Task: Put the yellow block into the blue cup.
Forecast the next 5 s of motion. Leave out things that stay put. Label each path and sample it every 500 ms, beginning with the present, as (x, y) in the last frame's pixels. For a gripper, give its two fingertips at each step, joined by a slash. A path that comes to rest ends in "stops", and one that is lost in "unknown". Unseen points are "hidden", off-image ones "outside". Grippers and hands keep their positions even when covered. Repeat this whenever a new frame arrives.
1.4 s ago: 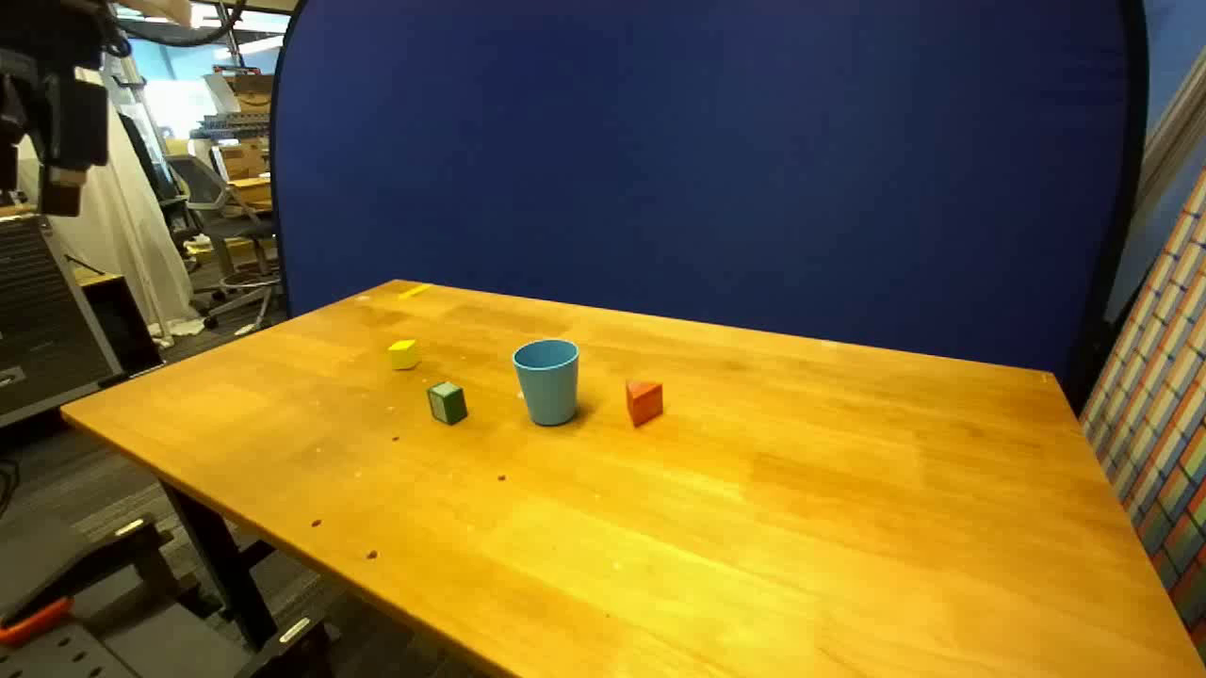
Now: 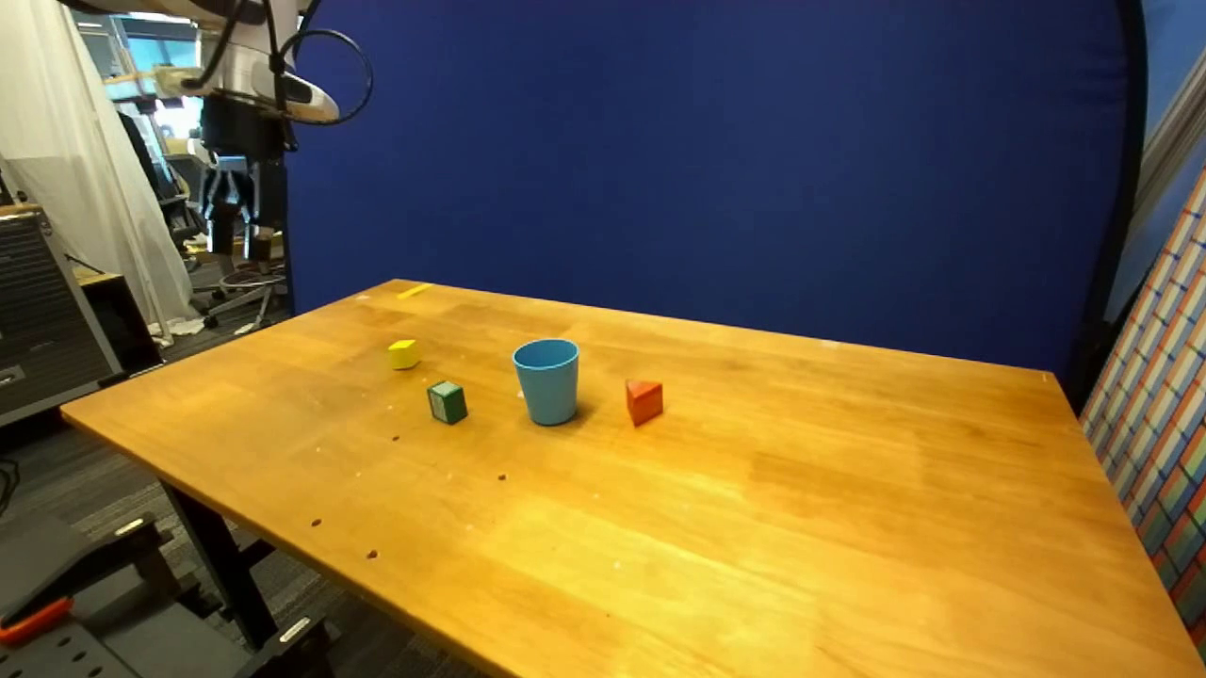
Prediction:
yellow block: (403, 354) (403, 354) (403, 354) (403, 354) (403, 354) (412, 294) (430, 279) (460, 284) (478, 289) (496, 295) (500, 299)
gripper: (260, 261)/(225, 255) (351, 310)/(316, 308) (394, 332)/(358, 330) (415, 346)/(386, 344) (411, 355)/(396, 354) (415, 298)/(404, 298) (424, 283)/(423, 281) (448, 290)/(456, 286) (457, 294)/(472, 290) (481, 301)/(497, 297) (485, 303)/(502, 299)

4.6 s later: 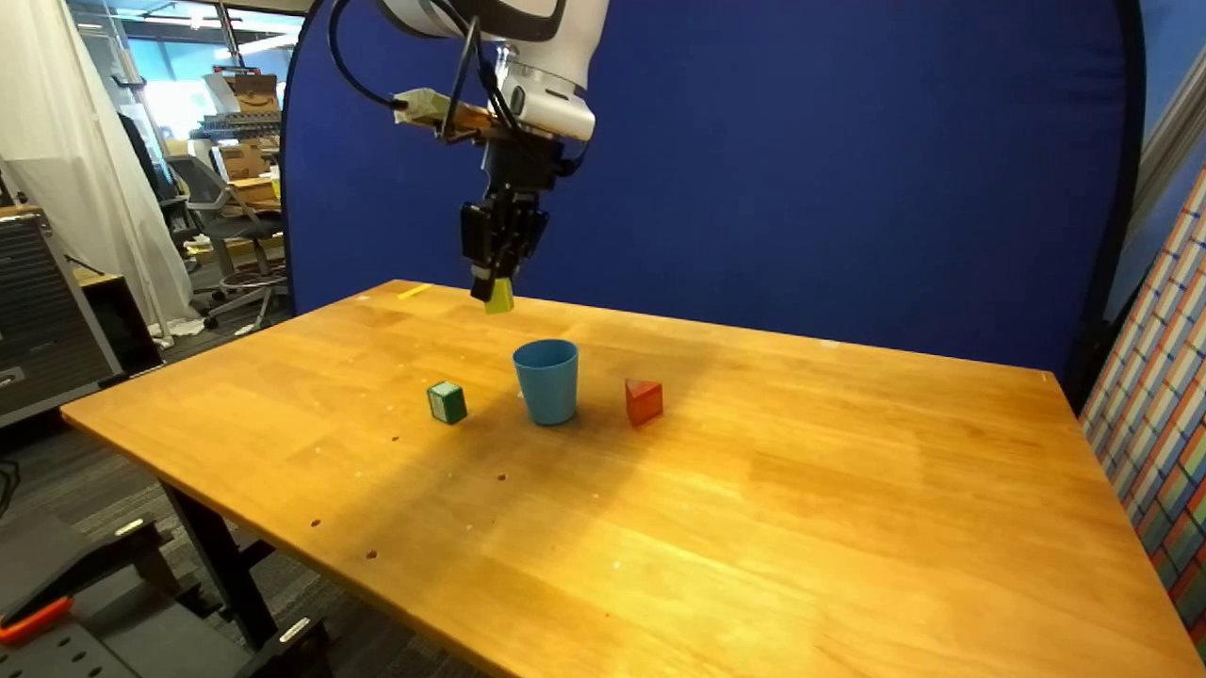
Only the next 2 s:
yellow block: (499, 296) (501, 300) (509, 306) (520, 313) (528, 318)
gripper: (484, 302)/(500, 298) (485, 305)/(502, 300) (488, 313)/(504, 306) (495, 321)/(512, 313) (511, 328)/(534, 318)

